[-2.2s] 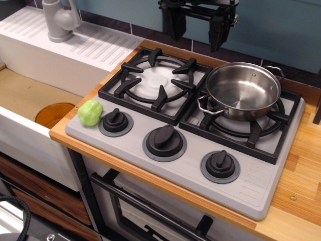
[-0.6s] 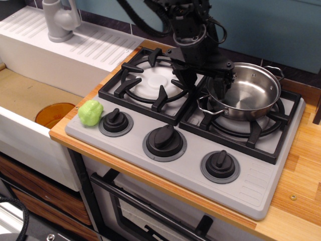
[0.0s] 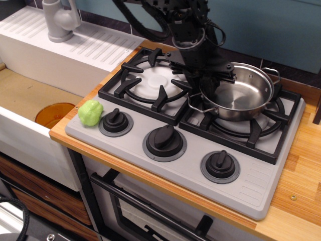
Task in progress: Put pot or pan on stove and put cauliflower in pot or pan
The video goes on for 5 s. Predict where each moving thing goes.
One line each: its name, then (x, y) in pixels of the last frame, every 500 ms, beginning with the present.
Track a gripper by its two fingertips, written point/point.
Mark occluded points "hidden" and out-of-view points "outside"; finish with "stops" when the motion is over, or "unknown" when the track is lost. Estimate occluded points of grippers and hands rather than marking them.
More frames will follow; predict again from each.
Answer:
silver metal pot: (236, 92) (241, 89) (226, 60) (189, 48) (161, 47) (158, 63) (161, 72) stops
black robot gripper: (197, 93)/(209, 97) (202, 81)/(214, 87) (190, 52)/(199, 57) (155, 43)/(164, 48) (130, 45)/(138, 50) (128, 56)/(140, 63) (129, 55)/(146, 63) (125, 40)/(148, 47) (122, 26)/(150, 32) (98, 32)/(128, 47) (78, 44)/(110, 67)

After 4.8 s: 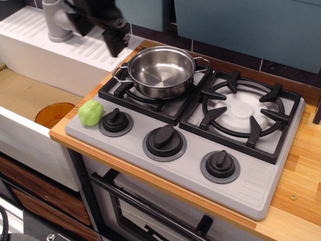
green toy cauliflower: (90, 112) (90, 112) (90, 112) (89, 112) (85, 110) (86, 93) (98, 49) (127, 48) (148, 61) (146, 69) (146, 75)
black robot gripper: (84, 35)/(115, 56) (73, 59)/(105, 82) (71, 89)/(103, 107) (71, 105)/(99, 121) (80, 109)/(97, 123) (80, 94)/(99, 105) (88, 53)/(113, 63) (117, 55)/(142, 60) (134, 63)/(162, 68) (125, 55)/(159, 63) (111, 39)/(149, 50)

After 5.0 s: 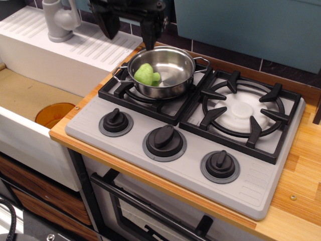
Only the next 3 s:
black robot gripper: (111, 39)/(149, 50) (109, 23)/(149, 35) (116, 24)/(155, 34) (122, 30)/(159, 39) (167, 54)/(205, 61) (198, 65)/(242, 72) (233, 57)/(283, 64)

